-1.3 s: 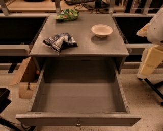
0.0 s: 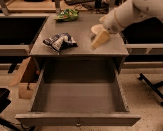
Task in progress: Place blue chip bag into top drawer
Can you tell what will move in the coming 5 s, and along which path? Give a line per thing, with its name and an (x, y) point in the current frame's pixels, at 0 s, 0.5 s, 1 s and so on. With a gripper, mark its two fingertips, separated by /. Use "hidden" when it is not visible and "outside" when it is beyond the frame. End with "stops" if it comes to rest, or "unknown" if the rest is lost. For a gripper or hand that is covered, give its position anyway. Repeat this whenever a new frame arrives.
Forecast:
blue chip bag: (60, 42) (60, 42) (60, 42) (60, 42) (60, 42) (59, 41) (58, 40) (60, 36) (60, 43) (60, 58) (60, 79)
robot gripper: (92, 48)/(100, 20) (84, 45)/(91, 19) (75, 42)/(83, 17) (63, 46)/(70, 22) (59, 51)/(65, 30) (60, 47)/(63, 36) (60, 43)/(63, 37) (63, 40)/(65, 33) (63, 47)/(66, 40) (63, 63)/(66, 54) (63, 84)/(66, 76)

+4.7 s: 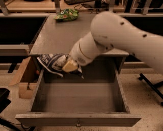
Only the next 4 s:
blue chip bag: (60, 64) (61, 84) (64, 101) (65, 103) (66, 104) (67, 107) (68, 111) stops
gray wooden drawer: (79, 94) (79, 94) (79, 94) (79, 94) (79, 95) (79, 96) (78, 99) stops
robot gripper: (64, 69)/(66, 61) (64, 89)/(67, 82) (66, 106)/(69, 99) (66, 108)/(69, 101) (66, 110)/(69, 103) (65, 113)/(71, 100) (64, 118)/(77, 89) (69, 110)/(82, 79) (83, 96)/(95, 66)

